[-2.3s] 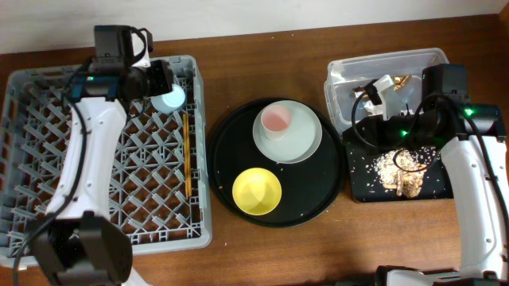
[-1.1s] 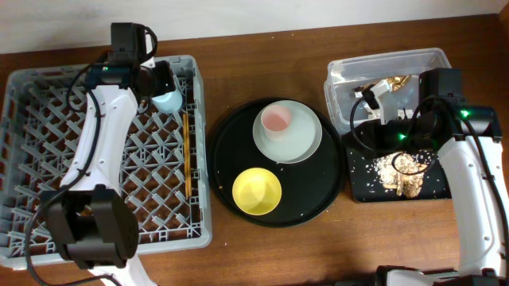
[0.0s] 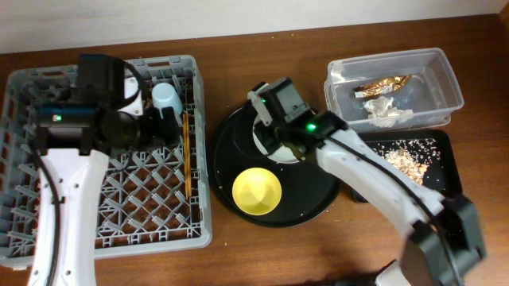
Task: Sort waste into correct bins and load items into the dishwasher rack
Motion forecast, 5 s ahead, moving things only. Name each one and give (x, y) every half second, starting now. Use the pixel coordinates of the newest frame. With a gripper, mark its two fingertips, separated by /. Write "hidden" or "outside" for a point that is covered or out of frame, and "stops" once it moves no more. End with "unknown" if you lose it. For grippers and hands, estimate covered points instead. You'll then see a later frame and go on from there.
pink cup: hidden hidden hidden (306, 103) (285, 114) (274, 114) (274, 117) (202, 80) (174, 114) (156, 134) (156, 135)
robot's left gripper: (136, 141)/(178, 131) (141, 142)/(182, 133) (194, 119)/(225, 120) (252, 106)/(257, 135) (273, 119)/(273, 144) (263, 116)/(262, 135) (261, 115)/(261, 134) (171, 89)/(190, 92) (136, 131)/(159, 126) (134, 136)/(167, 129) (199, 141)/(225, 142)
robot's right gripper: (261, 127)/(271, 119) (266, 133)/(269, 131) (285, 100)/(285, 100) (304, 127)/(304, 127) (304, 133)/(304, 133) (307, 136)/(307, 111) (287, 129)/(287, 129) (333, 116)/(333, 116) (340, 124)/(341, 124) (336, 129)/(348, 123) (337, 134)/(369, 120)

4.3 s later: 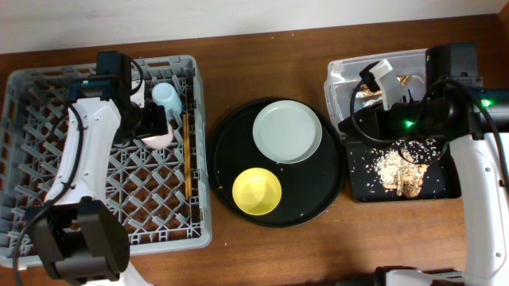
yellow bowl: (257, 191) (257, 191) (257, 191) (257, 191) (257, 191) (248, 187) (224, 174) (202, 165) (185, 171) (174, 182) (169, 190)
robot's left gripper: (137, 137)/(165, 131) (147, 133)/(174, 126) (278, 192)/(297, 204) (271, 196)/(284, 204) (265, 209)/(274, 215) (272, 203)/(272, 203) (225, 163)/(225, 163) (201, 160)/(201, 160) (178, 164)/(178, 164) (149, 177)/(149, 173) (129, 152)/(136, 147)
robot's right gripper: (340, 126)/(344, 124) (334, 133)/(365, 119) (337, 134)/(369, 120) stops

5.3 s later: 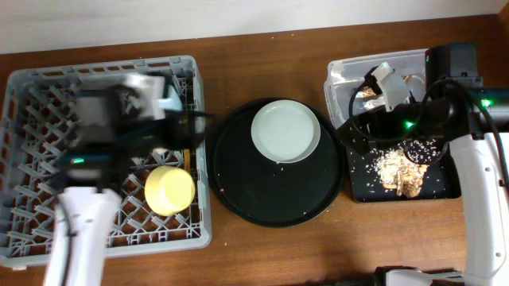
pale grey plate: (285, 131) (285, 131) (278, 143) (272, 152) (271, 152) (270, 152) (269, 152) (265, 146) (240, 115) (166, 83) (170, 104)
robot's left gripper: (186, 114)/(218, 117) (282, 128)/(289, 130) (267, 160)/(269, 160) (248, 167)/(253, 168) (284, 162)/(312, 172) (289, 159)/(309, 168) (289, 165)/(304, 172) (294, 164)/(294, 164) (259, 97)/(259, 97) (155, 73)/(155, 73) (159, 89)/(159, 89)

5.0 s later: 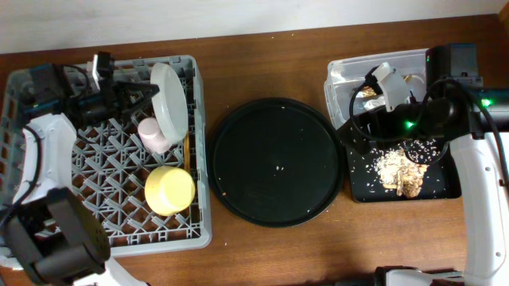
pale grey plate: (169, 103) (175, 111) (188, 108) (190, 108) (169, 109) stops
robot's left gripper: (158, 88)/(158, 88) (165, 102)/(163, 95) (138, 81)/(138, 79) (212, 102)/(212, 102) (142, 81)/(148, 80) (98, 99)/(145, 82) (98, 99)/(144, 82) (98, 99)/(145, 82) (98, 99)/(145, 82) (98, 99)/(145, 82) (83, 165)/(135, 150)
robot's right gripper: (338, 134)/(370, 120) (338, 134)/(370, 120) (338, 134)/(370, 120) (338, 134)/(370, 120) (338, 134)/(370, 120) (338, 134)/(370, 120) (376, 153)/(445, 114) (339, 173)/(383, 157) (350, 172)/(393, 165) stops

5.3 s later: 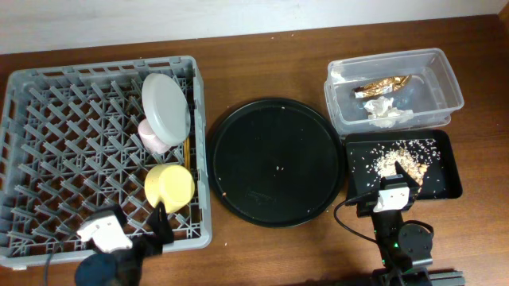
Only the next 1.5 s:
robot's left gripper: (118, 212)/(159, 201) (124, 185)/(163, 180) (124, 190)/(166, 185) (124, 190)/(166, 186)

